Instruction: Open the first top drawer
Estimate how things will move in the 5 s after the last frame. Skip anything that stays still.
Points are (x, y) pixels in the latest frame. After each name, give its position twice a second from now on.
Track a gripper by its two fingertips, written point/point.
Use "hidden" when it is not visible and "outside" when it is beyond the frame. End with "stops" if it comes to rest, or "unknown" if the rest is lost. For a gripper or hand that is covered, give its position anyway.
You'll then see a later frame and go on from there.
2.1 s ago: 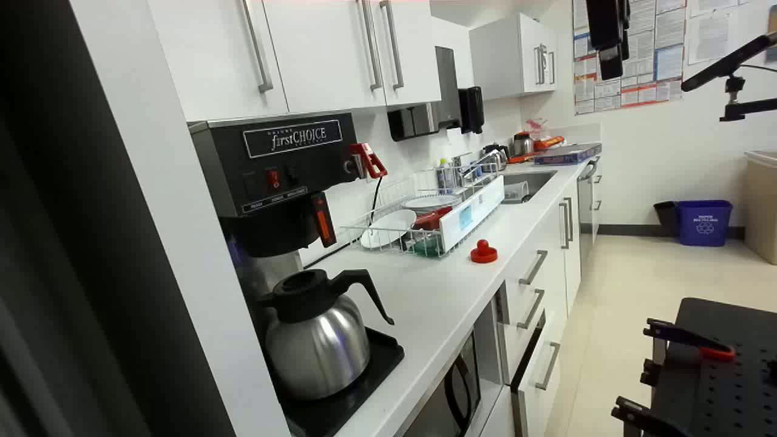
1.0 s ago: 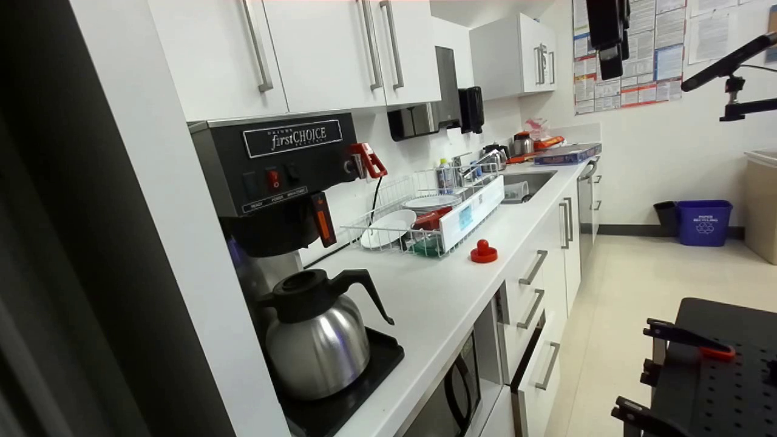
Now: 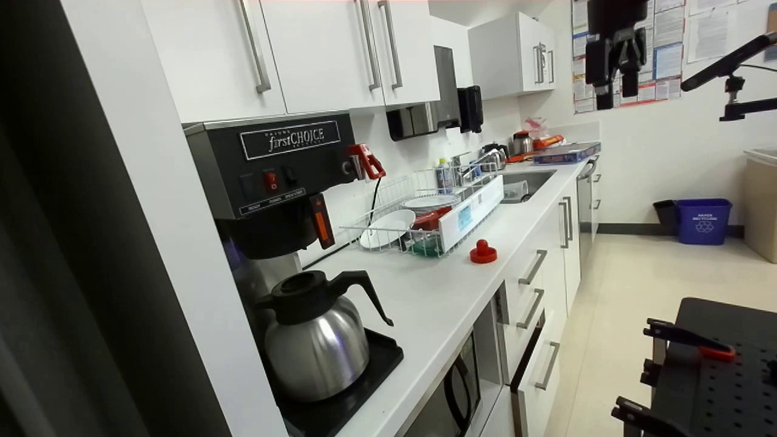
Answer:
gripper: (626, 98)/(604, 110) (646, 148)/(621, 158) (647, 154)/(623, 164) (634, 182)/(603, 184) (633, 213)/(600, 203) (633, 214)/(600, 204) (603, 212)/(573, 196) (603, 248)/(576, 230) (617, 254)/(596, 231) (610, 254)/(590, 232) (591, 269)/(576, 245)

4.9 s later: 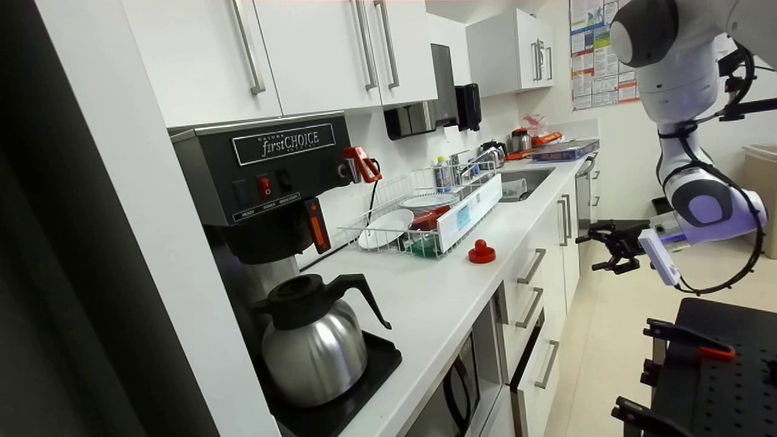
white wooden drawer with metal handle: (524, 267) (524, 267) (524, 267) (524, 267) (524, 267) (524, 267) (525, 267) (528, 269) (531, 271) (536, 274) (552, 277)
gripper: (594, 268)/(578, 244) (579, 278)/(568, 253) (574, 280)/(564, 255) (550, 283)/(544, 257) (539, 282)/(535, 258) (528, 278)/(525, 258) (525, 275)/(524, 269) (525, 275)/(525, 271) (534, 275)/(533, 271) (556, 277)/(557, 273) (590, 281)/(590, 277)

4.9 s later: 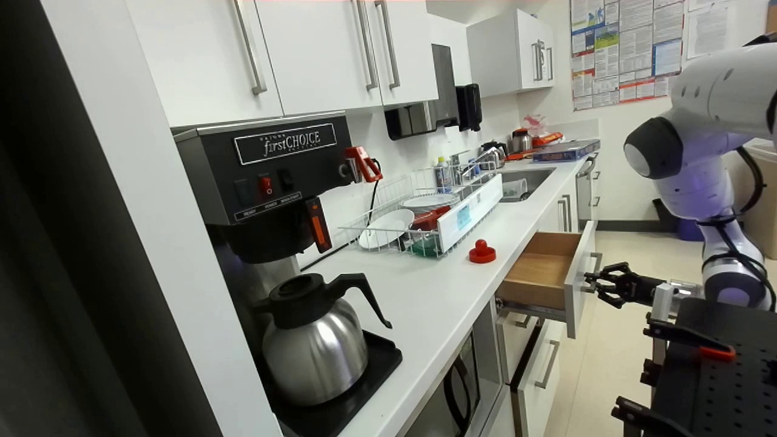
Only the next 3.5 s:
white wooden drawer with metal handle: (550, 277) (562, 279) (573, 282) stops
gripper: (585, 281)/(585, 276) (620, 285)/(621, 280) (640, 287)/(640, 282) (644, 295)/(645, 279) (671, 289)/(667, 258) (687, 263)/(671, 234) (659, 236)/(633, 216) (616, 196)/(589, 189)

